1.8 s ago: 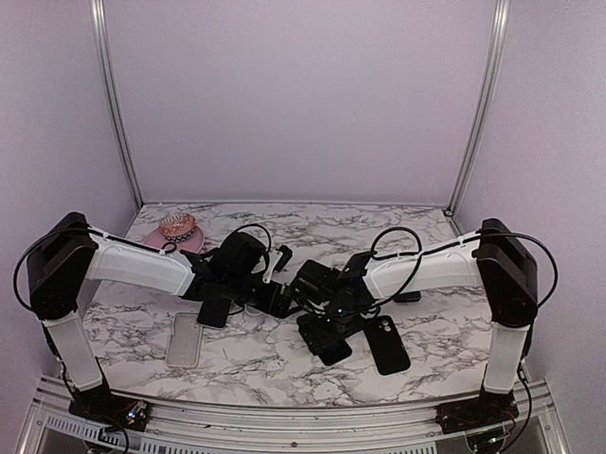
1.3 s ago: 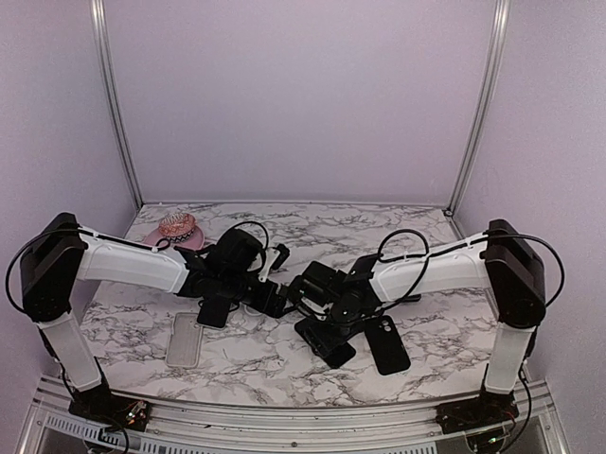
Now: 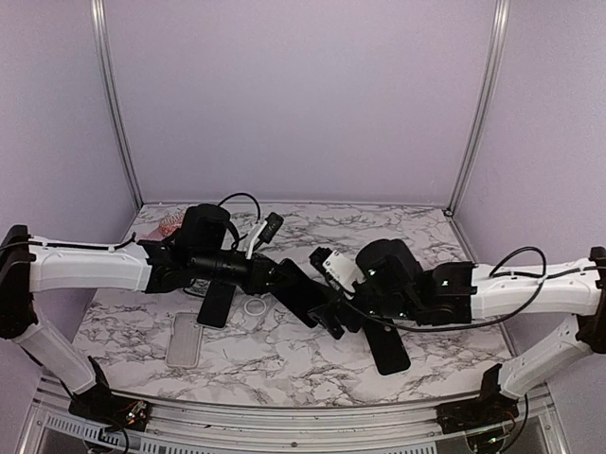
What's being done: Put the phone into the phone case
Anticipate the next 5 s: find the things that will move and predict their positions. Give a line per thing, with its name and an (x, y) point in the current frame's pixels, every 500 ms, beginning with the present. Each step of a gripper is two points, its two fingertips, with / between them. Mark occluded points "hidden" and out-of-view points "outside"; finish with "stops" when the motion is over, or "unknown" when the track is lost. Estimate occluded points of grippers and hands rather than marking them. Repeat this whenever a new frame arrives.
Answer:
black phone: (297, 293) (280, 259) (263, 237) (244, 219) (221, 215) (208, 186) (224, 146) (280, 162) (299, 184) (294, 225) (287, 262)
black phone case: (386, 344) (384, 345) (380, 345) (369, 345) (329, 341) (319, 342) stops
robot's left gripper: (294, 278)/(296, 279) (283, 248)/(284, 251) (277, 242)/(277, 244) (250, 227)/(251, 229) (227, 218)/(229, 220) (221, 215)/(223, 216) (202, 131)/(204, 132) (254, 152)/(255, 153) (232, 158)/(253, 179) (286, 223)/(297, 253) (287, 259)/(288, 262)
robot's right gripper: (311, 312)/(339, 280) (363, 293)/(388, 290) (356, 346)/(382, 339) (354, 352)/(355, 352) (306, 337)/(307, 337) (278, 332)/(315, 335) (280, 184)/(293, 175) (295, 142)/(294, 134) (307, 167)/(307, 165) (291, 220)/(290, 216) (286, 254)/(283, 239)

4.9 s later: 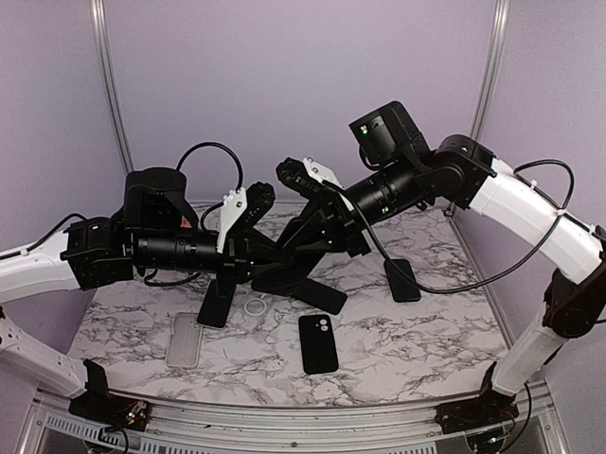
black phone: (291, 258) (283, 267) (290, 257) (312, 301) (315, 316) (316, 326) (316, 333) stops
robot's left gripper: (290, 256)/(291, 259) (275, 267)/(276, 269) (287, 257)/(288, 258) (269, 258)/(287, 278) (269, 303)/(289, 317) (272, 305)/(293, 318) (273, 306)/(292, 320) (271, 309)/(291, 324) (272, 316)/(287, 328) (269, 325)/(284, 337) (271, 327)/(286, 340)
robot's right gripper: (286, 249)/(284, 245) (322, 252)/(324, 229) (295, 253)/(296, 248) (318, 293)/(318, 292) (321, 328)/(321, 327) (323, 328)/(324, 327) (320, 329)/(321, 327) (319, 339)/(323, 333) (309, 336)/(320, 324) (304, 334)/(327, 317) (328, 333)/(346, 324)

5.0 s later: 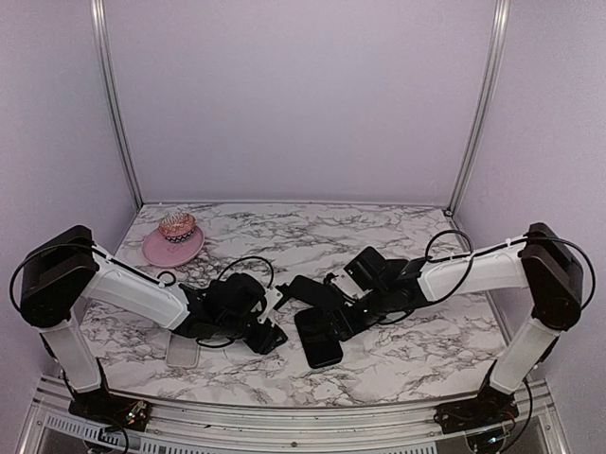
robot's left gripper: (270, 326)/(286, 340) (284, 332)/(293, 341) (292, 336)/(298, 342) (285, 310)/(292, 315) (299, 305)/(306, 311) (291, 308)/(299, 314) (285, 280)/(299, 288) (288, 297)/(300, 305) (293, 303)/(300, 308) (296, 309)/(300, 312) (294, 315)/(300, 319)
robot's right gripper: (326, 334)/(346, 324) (331, 345)/(336, 342) (333, 343)/(333, 343) (326, 336)/(331, 334) (321, 320)/(329, 317) (316, 345)/(351, 332) (307, 348)/(344, 335) (305, 361)/(342, 349) (302, 362)/(337, 349) (307, 358)/(337, 346) (302, 343)/(331, 333)

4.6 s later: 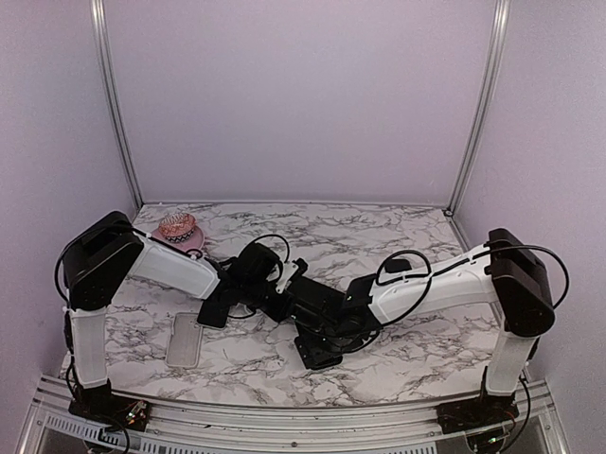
black phone: (317, 338) (322, 347) (330, 346) (327, 329) (326, 323) (317, 329) (314, 330) (313, 326) (313, 321) (317, 316) (343, 311)
black phone case: (317, 340) (322, 348) (330, 347) (327, 330) (326, 324) (317, 330) (314, 330) (313, 327) (313, 322) (317, 317) (343, 312)
robot's left gripper: (296, 312)/(300, 315) (288, 311)/(298, 318) (276, 295)/(296, 303) (299, 294)/(310, 294) (310, 294)/(311, 294) (304, 308)/(305, 310) (303, 317)/(304, 320) (305, 320)/(305, 323) (302, 313)/(304, 327) (307, 308)/(308, 311) (300, 281)/(309, 302)
robot's right gripper: (305, 356)/(338, 344) (302, 343)/(331, 333) (311, 342)/(339, 330) (307, 320)/(336, 304) (306, 313)/(334, 296) (325, 316)/(351, 290) (321, 319)/(325, 295) (315, 322)/(315, 319) (317, 310)/(317, 306) (319, 310)/(319, 291) (332, 305)/(333, 302)

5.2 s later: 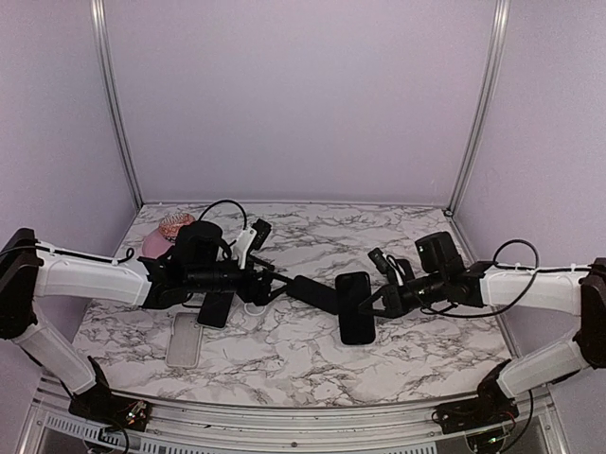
black phone: (355, 308) (376, 317) (378, 322) stops
black phone case: (355, 309) (376, 318) (378, 323) stops
clear phone case with white ring: (255, 307) (255, 307) (255, 307) (255, 307) (258, 312) (271, 338) (294, 378) (303, 384) (304, 381) (307, 361) (306, 353)
robot's left gripper: (274, 270)/(293, 284) (258, 271)/(281, 285) (217, 263)/(248, 274) (228, 272)/(243, 278) (249, 285)/(262, 291) (270, 312)/(270, 313) (336, 367)/(329, 380) (290, 351)/(287, 365) (259, 382)/(258, 394) (253, 348)/(256, 362) (249, 314)/(257, 327)
robot's right gripper: (360, 309)/(361, 308) (378, 313)/(381, 314) (388, 306)/(401, 307) (320, 276)/(341, 267) (304, 285)/(324, 277) (334, 263)/(357, 256) (356, 281)/(377, 274) (325, 335)/(335, 327) (287, 369)/(296, 357) (312, 336)/(313, 336) (303, 334)/(324, 330)

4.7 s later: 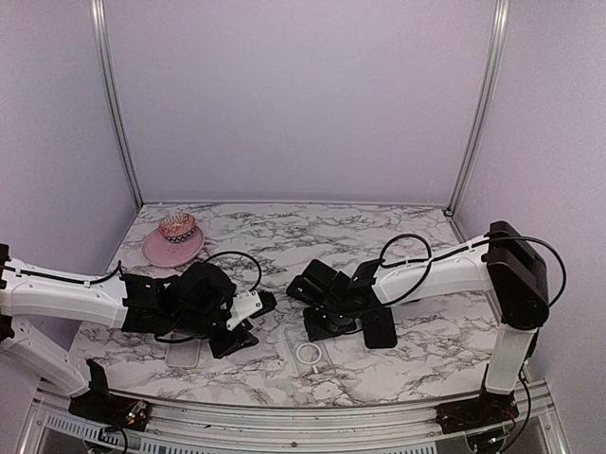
black phone: (316, 294) (316, 294) (316, 294) (315, 296) (318, 290) (313, 288) (301, 289) (292, 292) (297, 309) (300, 332) (299, 337)
robot's left gripper: (250, 328)/(256, 342) (248, 309)/(257, 323) (237, 282)/(262, 309) (237, 279)/(263, 304) (238, 280)/(264, 301) (261, 259)/(283, 260) (282, 245)/(283, 245) (288, 274)/(289, 275) (301, 284)/(301, 286) (300, 308)/(301, 309) (294, 315)/(295, 315)
robot's right gripper: (316, 331)/(317, 331) (285, 316)/(320, 302) (302, 302)/(324, 281) (311, 310)/(328, 290) (313, 308)/(327, 291) (300, 290)/(319, 269) (287, 281)/(309, 260) (309, 279)/(325, 253) (306, 306)/(306, 305) (306, 338)/(310, 324) (316, 356)/(329, 342)

